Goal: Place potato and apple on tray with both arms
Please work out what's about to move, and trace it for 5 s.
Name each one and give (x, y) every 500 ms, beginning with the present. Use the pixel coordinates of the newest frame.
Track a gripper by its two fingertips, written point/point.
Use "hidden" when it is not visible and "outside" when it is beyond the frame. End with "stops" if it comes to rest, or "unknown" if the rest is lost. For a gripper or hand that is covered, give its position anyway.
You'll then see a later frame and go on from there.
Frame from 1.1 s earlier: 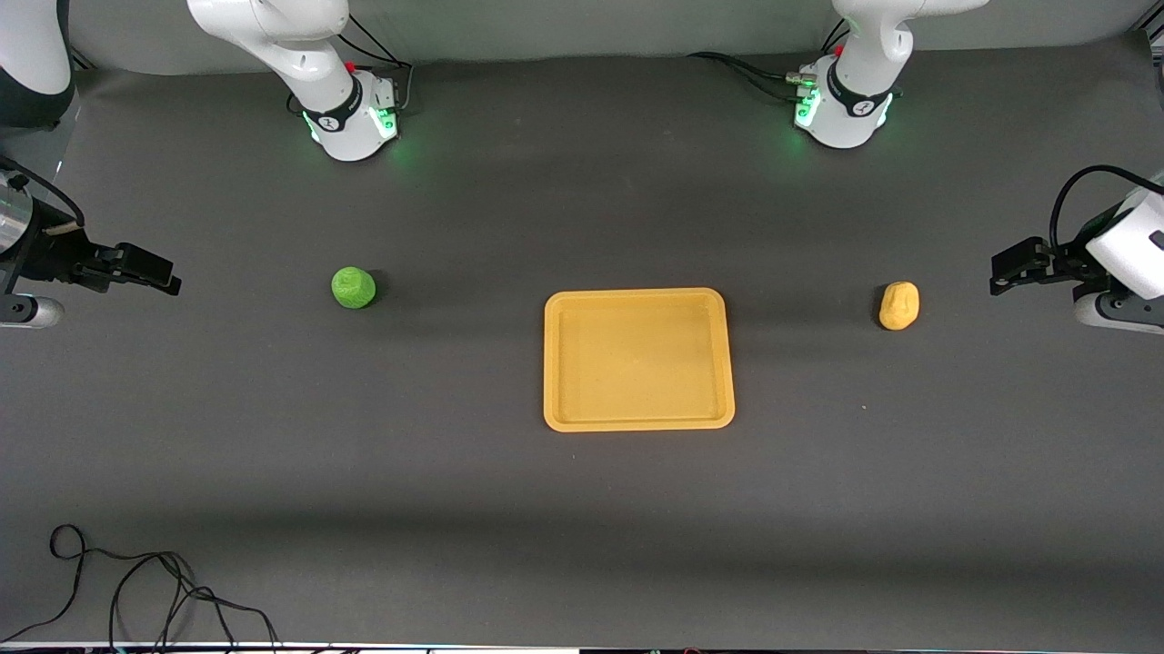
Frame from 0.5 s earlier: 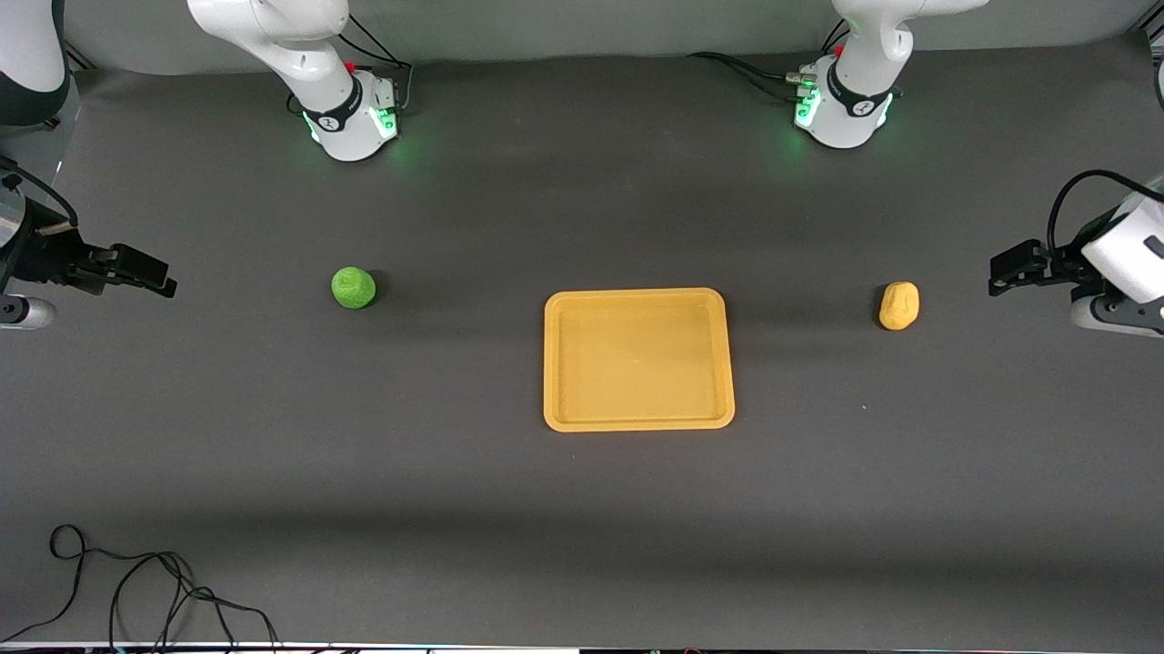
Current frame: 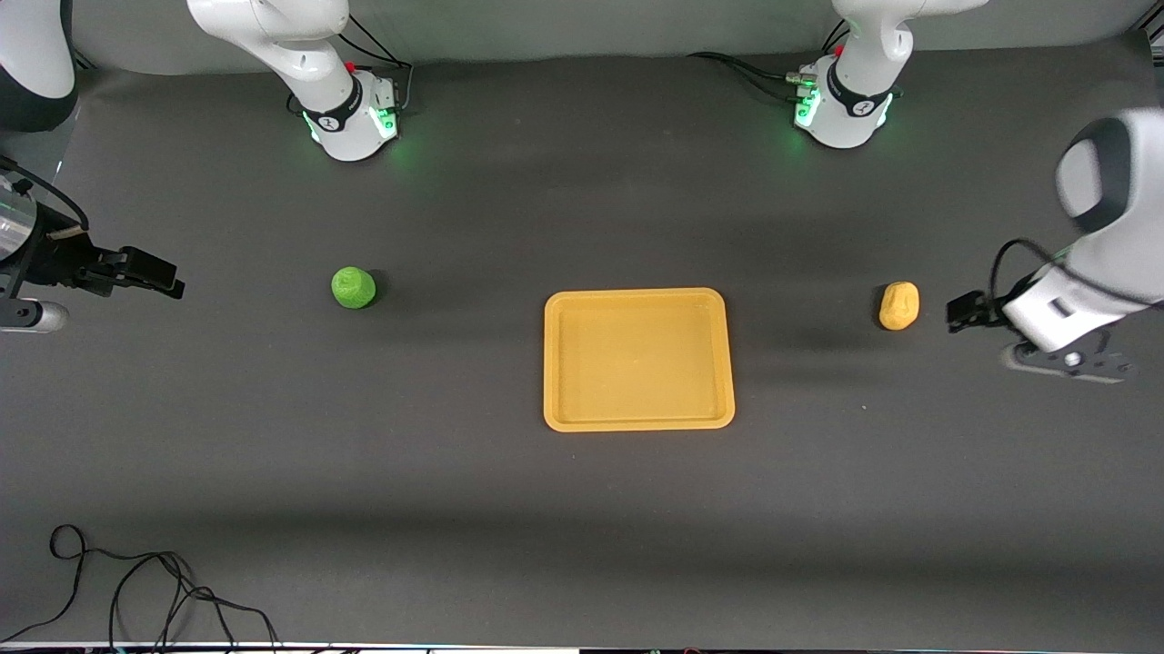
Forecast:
green apple: (353, 287) (353, 287) (353, 287) (353, 287) (353, 287) (353, 287) (352, 287) (342, 291) (281, 292) (260, 306) (327, 359)
yellow potato: (898, 305) (898, 305) (898, 305) (888, 317) (856, 339) (730, 366) (706, 371) stops
robot's left gripper: (955, 326)/(1021, 334) (902, 319)/(952, 328) (888, 305)/(931, 317) (886, 302)/(912, 309) (843, 346)/(873, 349) (712, 377)/(742, 375) (689, 367)/(717, 366) (690, 366)/(721, 365) (693, 376)/(743, 374) (819, 370)/(880, 368) (941, 317)/(1012, 324)
robot's right gripper: (114, 290)/(179, 292) (178, 255)/(239, 254) (235, 203)/(291, 201) (254, 217)/(307, 215) (284, 258)/(333, 257) (310, 286)/(355, 286) (328, 292)/(370, 292) (331, 296)/(360, 297) (263, 293)/(298, 293) (209, 313)/(250, 313) (279, 377)/(323, 376)

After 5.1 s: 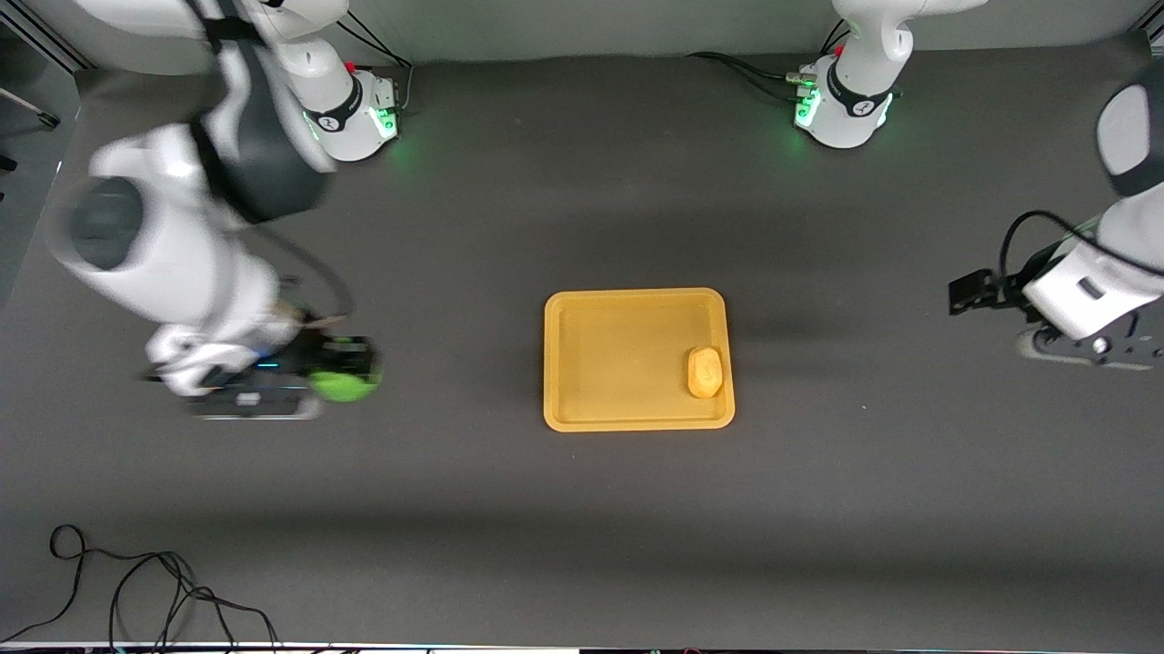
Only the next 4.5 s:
green apple: (342, 371) (573, 331) hidden hidden hidden (633, 356) stops
robot's left gripper: (956, 307)/(1027, 314) (1000, 283)/(1078, 294) (1023, 277)/(1102, 292) (1020, 281)/(1098, 293) (1013, 284)/(1090, 295) (1010, 285)/(1087, 294) stops
robot's right gripper: (329, 377)/(372, 377) (544, 334)/(584, 339) (618, 339)/(652, 343) (615, 358)/(648, 362) (603, 350)/(654, 357) (504, 311)/(568, 321) (290, 306)/(360, 312) (124, 304)/(193, 306) (88, 295)/(157, 297) (97, 289)/(164, 289)

